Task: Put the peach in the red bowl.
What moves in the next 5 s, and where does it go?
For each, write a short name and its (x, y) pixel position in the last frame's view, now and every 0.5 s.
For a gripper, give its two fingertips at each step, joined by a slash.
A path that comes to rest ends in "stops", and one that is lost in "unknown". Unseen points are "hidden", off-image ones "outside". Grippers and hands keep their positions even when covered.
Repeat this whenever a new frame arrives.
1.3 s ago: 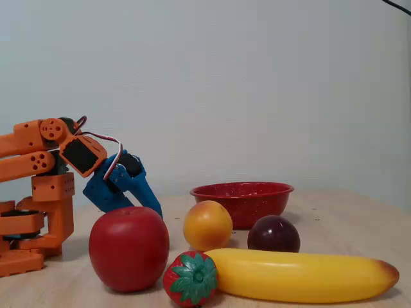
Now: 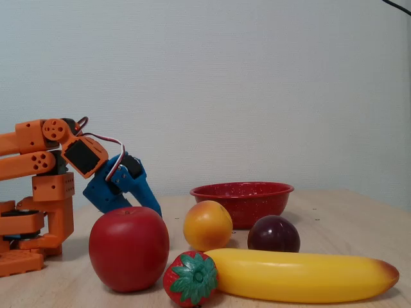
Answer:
yellow-orange peach: (208, 226) (208, 226) (208, 226) (208, 226) (208, 226) (208, 226) (211, 225) (213, 225) (228, 181) (232, 151) (230, 164)
blue gripper: (157, 232)/(162, 226) (150, 216)/(156, 211) (171, 192)/(198, 186) (186, 206)/(240, 202) (176, 225)/(236, 228) (179, 235)/(238, 241) (183, 238)/(241, 242) (185, 239)/(242, 242) (204, 199)/(259, 191) (215, 171)/(259, 155) (215, 182)/(252, 167)

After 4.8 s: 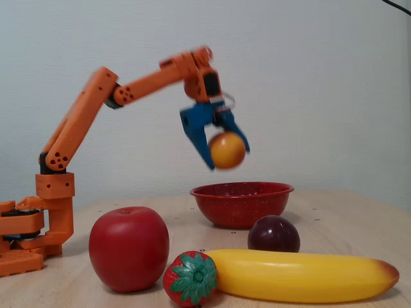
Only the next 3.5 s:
yellow-orange peach: (227, 150) (234, 184) (247, 193) (258, 200) stops
blue gripper: (213, 169)/(249, 152) (218, 200)/(257, 190) (213, 161)/(239, 152) (199, 136)/(215, 129) (156, 173)/(165, 167) (130, 214)/(136, 209) (132, 244)/(139, 239) (133, 246)/(139, 241)

